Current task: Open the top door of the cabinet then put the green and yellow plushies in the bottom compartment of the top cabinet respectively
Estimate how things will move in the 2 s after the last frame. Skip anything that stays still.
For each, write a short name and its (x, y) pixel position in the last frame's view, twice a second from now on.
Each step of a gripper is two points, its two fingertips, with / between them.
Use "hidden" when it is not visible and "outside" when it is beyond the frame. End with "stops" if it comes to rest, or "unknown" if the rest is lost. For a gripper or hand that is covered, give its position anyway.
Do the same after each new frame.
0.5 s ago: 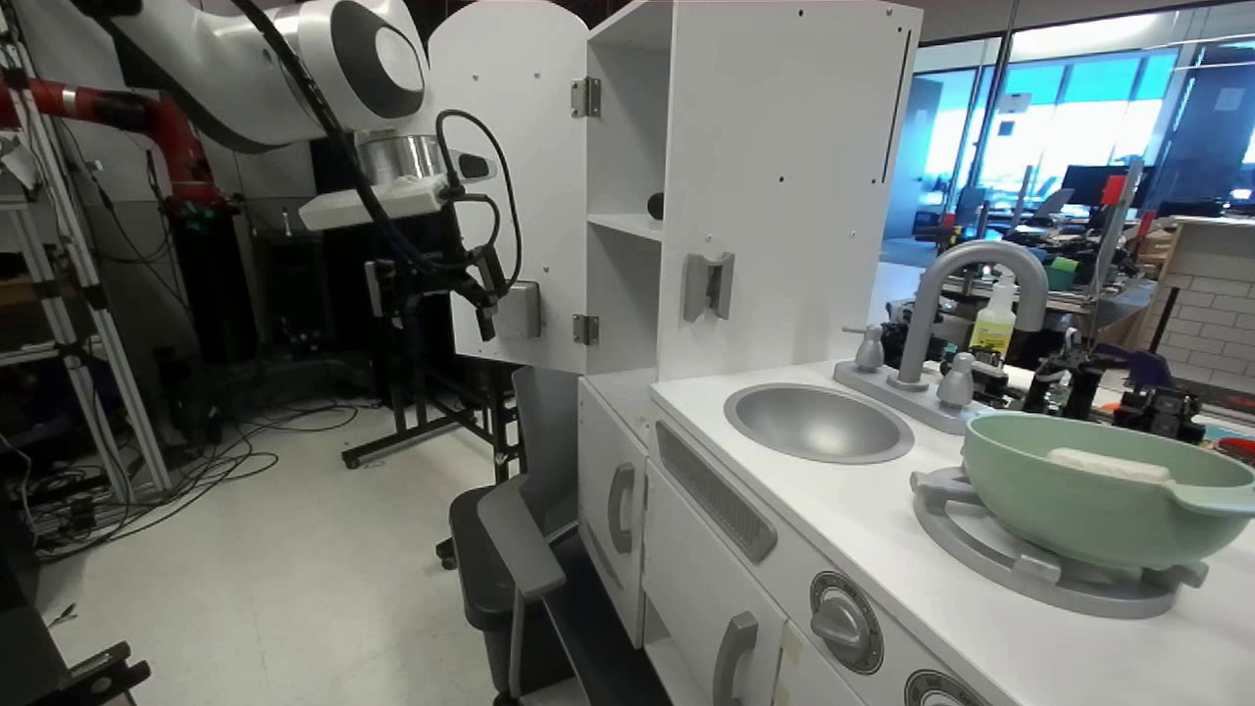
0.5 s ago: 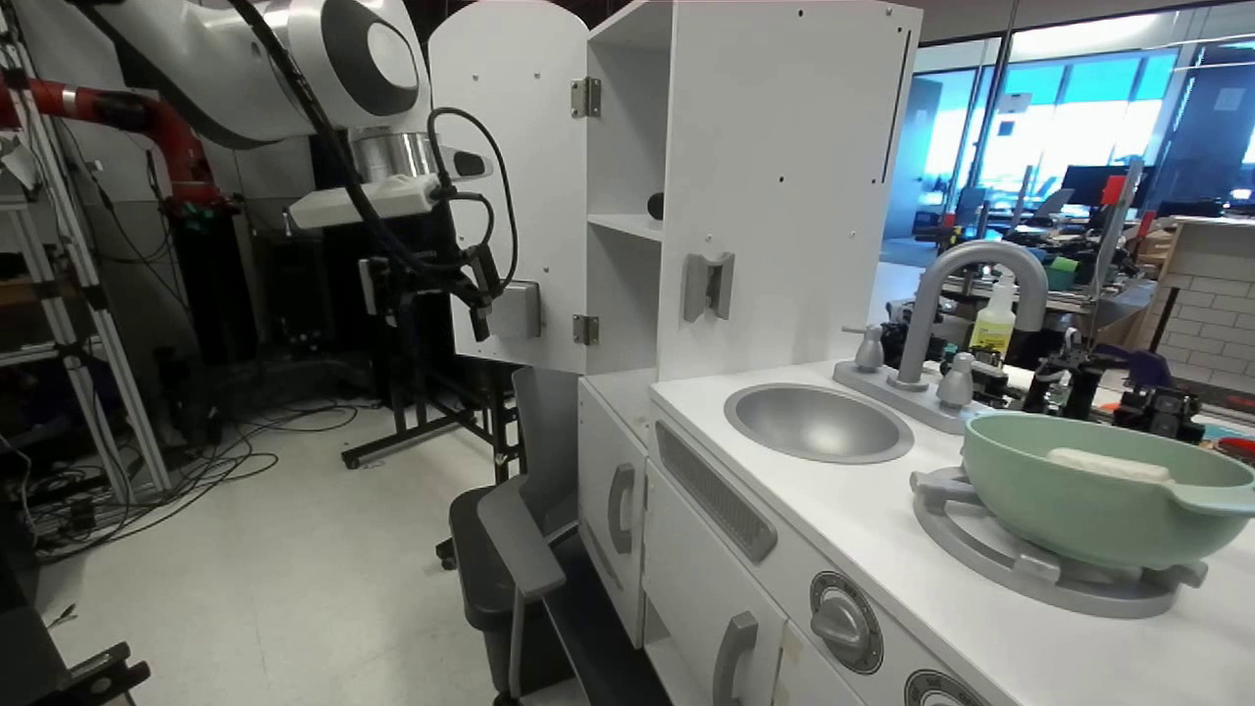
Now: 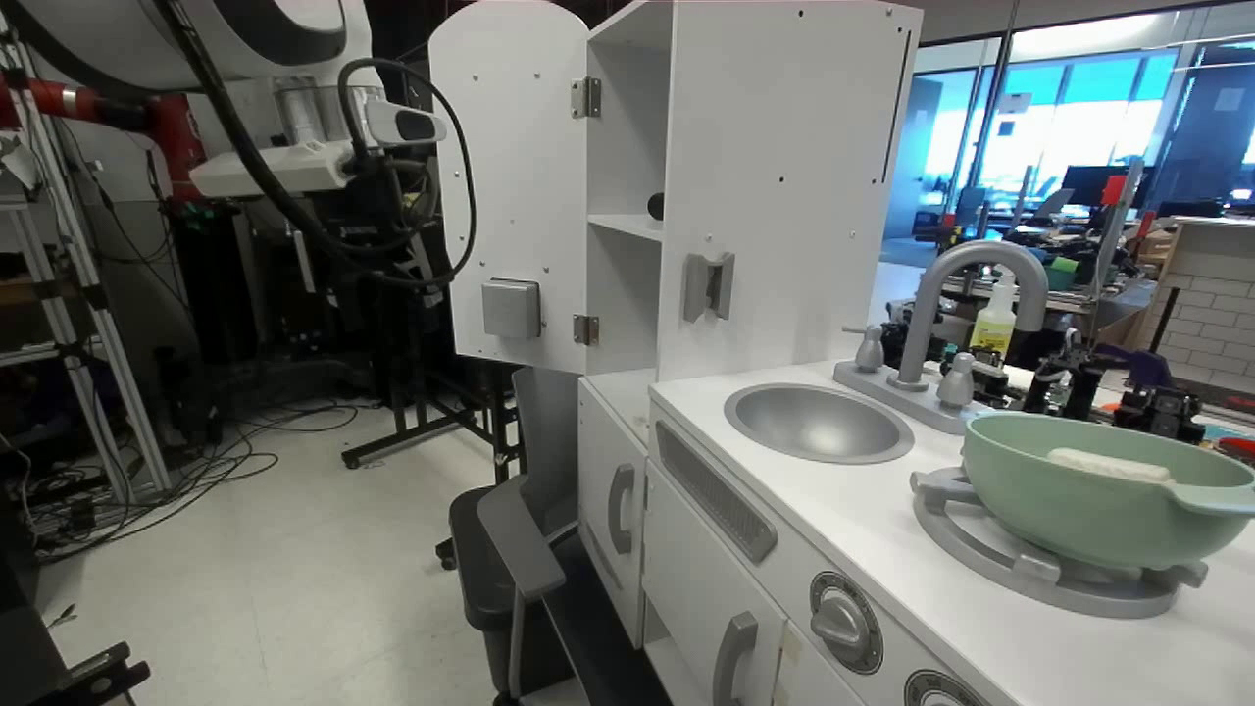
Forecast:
gripper: (431, 329)/(360, 329) (292, 309)/(203, 303) (15, 176)/outside outside outside

